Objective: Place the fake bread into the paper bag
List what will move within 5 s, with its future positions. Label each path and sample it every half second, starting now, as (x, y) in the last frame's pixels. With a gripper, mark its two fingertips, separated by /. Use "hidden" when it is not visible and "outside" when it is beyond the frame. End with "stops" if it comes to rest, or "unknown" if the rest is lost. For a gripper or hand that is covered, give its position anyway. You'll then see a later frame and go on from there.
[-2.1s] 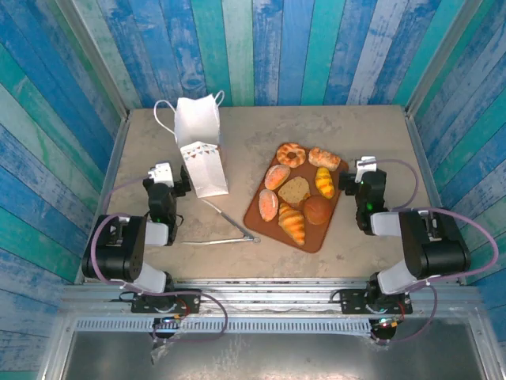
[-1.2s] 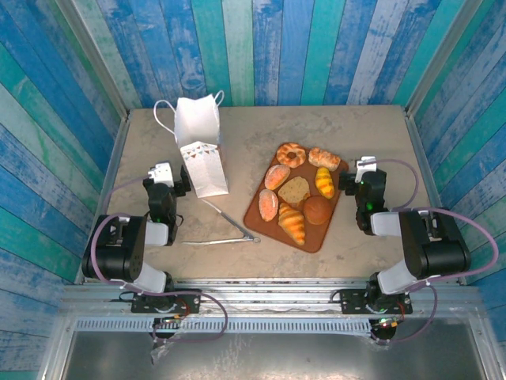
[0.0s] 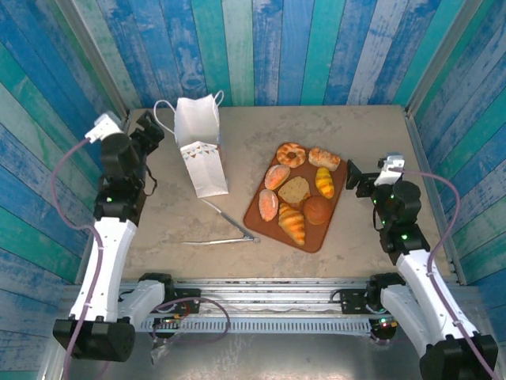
metal tongs with white tips: (224, 230) (224, 230) (224, 230) (224, 230) (224, 230) (224, 230) (224, 230) (224, 230) (226, 229) (233, 227) (257, 208)
robot's left gripper: (126, 134)/(149, 114) (160, 135)/(183, 123) (171, 134)/(183, 129) (180, 131)/(180, 131) (182, 130)/(183, 130) (182, 130)/(183, 130) (183, 130)/(184, 129) stops
robot's right gripper: (350, 162)/(381, 160) (325, 165)/(352, 157) (296, 185)/(318, 162) (259, 230)/(264, 199) (235, 244)/(238, 215) (232, 248)/(235, 220) (227, 246)/(232, 219) (228, 246)/(233, 222) (229, 242)/(234, 225) (234, 238)/(240, 222) (259, 224)/(269, 207)

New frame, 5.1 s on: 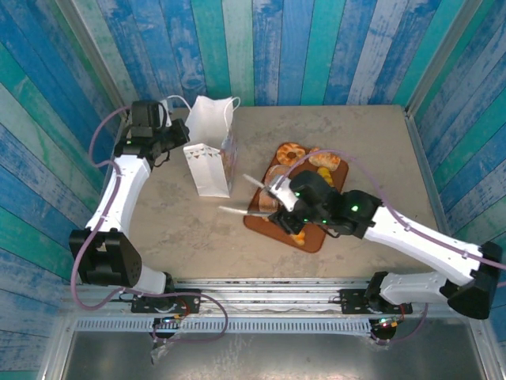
white paper bag: (211, 146) (217, 151) (220, 154) stops
metal tongs with white tips: (263, 203) (312, 199) (331, 202) (331, 206) (332, 206) (333, 207) (332, 195) (331, 176) (293, 163) (246, 151) (242, 146)
round brown bun: hidden (317, 210) (317, 210) (318, 210) (318, 210) (319, 210) (315, 192) (307, 161) (265, 148) (215, 140) (216, 135)
robot's left gripper: (187, 131)/(188, 130) (189, 138)/(190, 137) (191, 142)/(192, 141) (191, 142)/(192, 141) (191, 142)/(193, 141) (189, 143)/(193, 142) (185, 142)/(199, 136) (182, 142)/(198, 136) (186, 143)/(198, 139) (190, 142)/(198, 139) (193, 142)/(199, 140)
robot's right gripper: (269, 218)/(282, 202) (318, 205)/(336, 198) (335, 216)/(355, 211) (332, 219)/(349, 215) (331, 222)/(346, 218) (334, 221)/(346, 218) (338, 207)/(349, 204) (337, 185)/(349, 182) (295, 173)/(306, 166) (257, 164)/(267, 156) (243, 150)/(253, 143)

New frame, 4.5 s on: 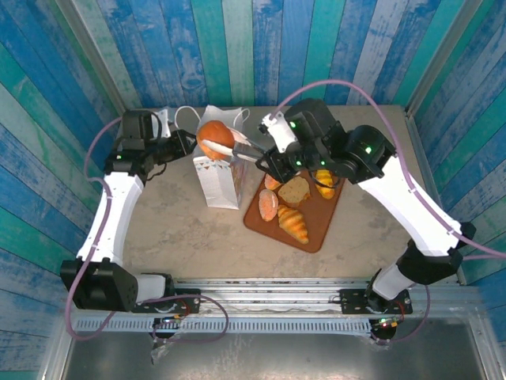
metal tongs with white tips: (246, 151) (242, 146) (237, 141) (238, 141) (240, 141) (239, 141) (239, 136) (249, 120) (290, 131) (311, 183) (312, 218)
round brown bun: (215, 140) (216, 135) (218, 129) (222, 128) (224, 141) (224, 158) hidden hidden hidden hidden hidden
robot's left gripper: (190, 142)/(198, 139) (193, 142)/(199, 140) (195, 145)/(199, 144) (195, 145)/(198, 144) (195, 145)/(198, 144) (195, 145)/(198, 144) (194, 145)/(198, 144) (191, 146)/(200, 143) (184, 147)/(204, 139) (173, 138)/(196, 130) (172, 145)/(196, 137)
robot's right gripper: (258, 164)/(267, 156) (243, 150)/(253, 143) (241, 152)/(252, 145) (245, 150)/(256, 142) (246, 152)/(257, 143) (243, 154)/(258, 143) (243, 149)/(258, 138) (249, 135)/(266, 125) (293, 147)/(311, 138) (319, 197)/(338, 189) (319, 233)/(335, 225)

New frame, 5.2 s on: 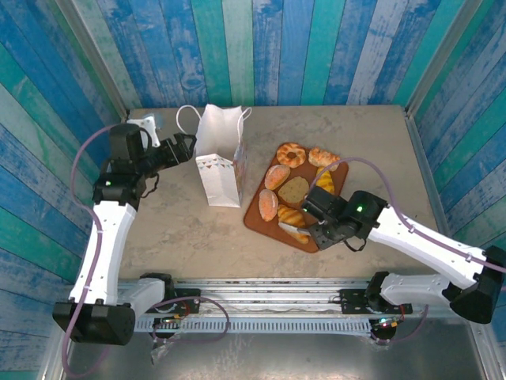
metal tongs with white tips: (311, 226) (307, 230) (305, 230) (307, 224) (308, 217) (300, 205) (276, 186) (254, 165) (236, 143) (231, 140) (237, 147)
large striped croissant: (293, 224) (293, 224) (292, 221) (291, 213) (289, 205) (278, 193) (251, 174) (228, 150) (213, 123) (210, 121) (219, 132)
robot's left gripper: (171, 146)/(195, 138) (170, 148)/(194, 140) (169, 149)/(193, 142) (168, 150)/(192, 143) (166, 146)/(192, 138) (176, 143)/(198, 136) (184, 141)/(202, 135) (188, 139)/(202, 134) (192, 135)/(203, 131) (193, 135)/(202, 132) (193, 138)/(201, 135)
robot's right gripper: (316, 238)/(332, 229) (309, 240)/(324, 232) (308, 242)/(321, 234) (309, 239)/(319, 234) (314, 233)/(324, 228) (308, 218)/(317, 214) (287, 203)/(296, 198) (257, 179)/(266, 174) (243, 152)/(253, 148) (235, 151)/(245, 146) (242, 160)/(251, 155)

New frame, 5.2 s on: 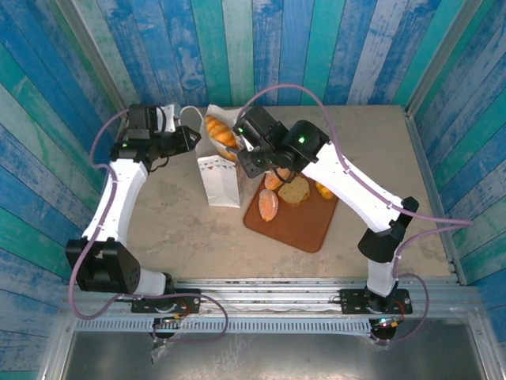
metal tongs with white tips: (240, 150) (240, 152) (238, 152) (242, 150) (249, 135) (263, 126) (303, 149) (317, 186) (300, 215) (288, 219) (285, 216)
robot's left gripper: (193, 138)/(200, 136) (194, 139)/(199, 137) (194, 139)/(198, 137) (189, 134)/(202, 130) (167, 124)/(193, 115) (156, 140)/(182, 133) (159, 151)/(184, 143) (160, 154)/(185, 146) (170, 156)/(192, 148) stops
robot's right gripper: (245, 162)/(254, 157) (246, 167)/(257, 160) (245, 169)/(258, 160) (249, 163)/(262, 155) (252, 149)/(265, 141) (269, 139)/(283, 132) (311, 164)/(325, 159) (319, 200)/(333, 195) (304, 229)/(316, 224) (290, 229)/(303, 225) (287, 225)/(300, 221)

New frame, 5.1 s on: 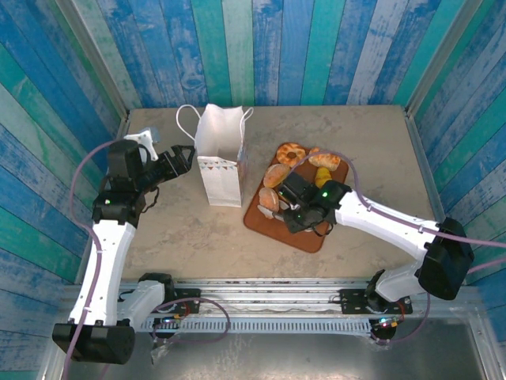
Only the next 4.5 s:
metal tongs with white tips: (285, 215) (294, 214) (302, 213) (310, 211) (314, 209) (314, 207) (314, 204) (312, 201) (293, 190) (270, 177)
sugared oval bread roll: (269, 203) (277, 199) (285, 195) (292, 192) (296, 188) (297, 185) (296, 182) (291, 177) (268, 166) (240, 154)
robot's left gripper: (171, 157)/(193, 149) (170, 157)/(193, 149) (166, 155)/(190, 146) (160, 148)/(185, 139) (161, 142)/(188, 135) (180, 143)/(203, 136) (191, 141)/(203, 136) (197, 139)/(201, 137) stops
robot's right gripper: (288, 224)/(299, 220) (293, 220)/(301, 216) (309, 220)/(317, 217) (318, 223)/(326, 220) (322, 221)/(330, 217) (322, 219)/(331, 216) (322, 217)/(330, 214) (322, 214)/(330, 210) (312, 211)/(320, 207) (283, 194)/(290, 190)

